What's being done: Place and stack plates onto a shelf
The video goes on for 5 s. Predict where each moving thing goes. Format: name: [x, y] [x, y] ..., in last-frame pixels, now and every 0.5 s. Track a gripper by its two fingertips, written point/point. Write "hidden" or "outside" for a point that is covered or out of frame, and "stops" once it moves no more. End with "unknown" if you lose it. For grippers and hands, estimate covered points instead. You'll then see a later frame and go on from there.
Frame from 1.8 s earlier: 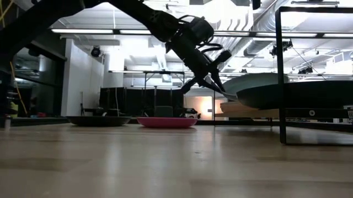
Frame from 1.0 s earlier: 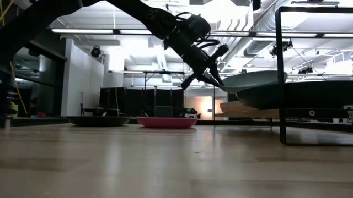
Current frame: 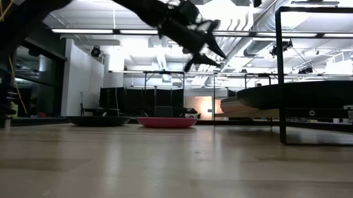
black plate: [99, 121] [99, 121] [99, 121] [99, 121] [99, 121] [99, 121] [100, 115] [112, 92] [168, 83] [225, 73] [272, 69]
robot's left gripper: [222, 66]/[228, 59] [187, 5]/outside outside [107, 70]/[112, 66] [94, 109]/[97, 110] [97, 122]/[99, 124] [100, 118]/[100, 119] [107, 81]/[107, 81] [137, 34]/[137, 34] [195, 34]/[195, 34] [220, 66]/[220, 66]

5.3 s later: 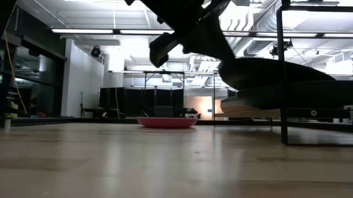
black plate: [277, 76] [300, 92] stops
pink plate: [167, 122] [167, 122] [167, 122] [167, 122] [167, 122] [167, 122] [170, 122] [172, 122] [177, 105] [189, 63] [201, 20]
robot's left gripper: [232, 59]/[231, 59] [244, 39]/[241, 43] [180, 27]/[181, 23] [146, 13]/[146, 7] [144, 24]/[145, 16] [138, 86]/[143, 82] [138, 119]/[144, 116] [140, 128]/[146, 125] [147, 113]/[147, 113] [133, 49]/[133, 49] [170, 41]/[170, 41]
robot's right gripper: outside outside outside/[240, 1] outside/[225, 8] outside/[225, 8] outside/[225, 8] outside/[226, 10] outside/[226, 10] outside/[226, 10] outside/[226, 10] outside

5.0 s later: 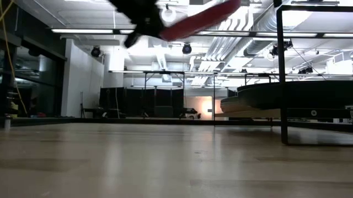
black plate: [300, 92] [300, 92] [298, 93] [297, 93] [297, 93] [297, 93] [297, 93] [301, 93] [310, 92] stops
pink plate: [201, 20] [275, 54] [288, 72] [297, 86] [297, 90] [297, 90] [297, 90] [301, 89] [311, 89] stops
black plate: [301, 96] [301, 96] [300, 96] [300, 96] [300, 96] [300, 96] [300, 96] [303, 96] [310, 95] stops
robot's left gripper: [170, 41]/[170, 41] [229, 62]/[229, 62] [244, 74]/[245, 73] [241, 87]/[246, 85] [222, 63]/[229, 57] [177, 7]/outside [138, 6]/outside [139, 9]/outside [141, 13]/[144, 4] stops
robot's right gripper: outside outside outside outside outside outside/[234, 11] [196, 55]/[197, 57] [212, 93]/[212, 93] [234, 85]/[234, 85] [339, 62]/[339, 62] [352, 71]/[352, 71]

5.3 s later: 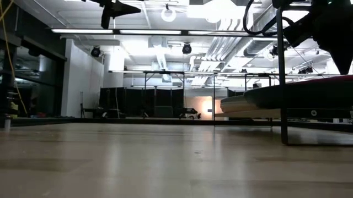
robot's left gripper: [142, 11]/[144, 1] [142, 9]/outside [142, 9]/outside [142, 9]/outside [140, 10]/[143, 1] [140, 15]/[142, 6] [142, 8]/outside [138, 21]/[139, 20] [111, 19]/[111, 19] [99, 35]/[99, 35] [99, 27]/[99, 27]
robot's right gripper: [345, 74]/[345, 74] [343, 76]/[343, 76] [339, 83]/[339, 83] [332, 88]/[332, 88] [338, 72]/[338, 72] [300, 47]/[300, 47] [260, 12]/[260, 12] [253, 1]/[253, 1] [254, 4]/[254, 4] [256, 6]/[256, 6] outside

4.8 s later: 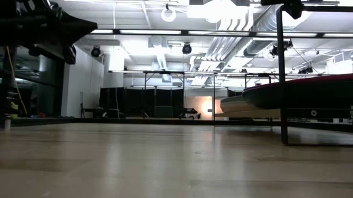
robot's left gripper: [98, 26]/[98, 26] [99, 28]/[99, 28] [99, 28]/[99, 28] [99, 35]/[99, 35] [95, 52]/[95, 52] [94, 46]/[94, 46] stops
robot's right gripper: [260, 4]/[260, 4] outside [288, 19]/[288, 19] [282, 40]/[282, 40] [283, 44]/[283, 44] stops

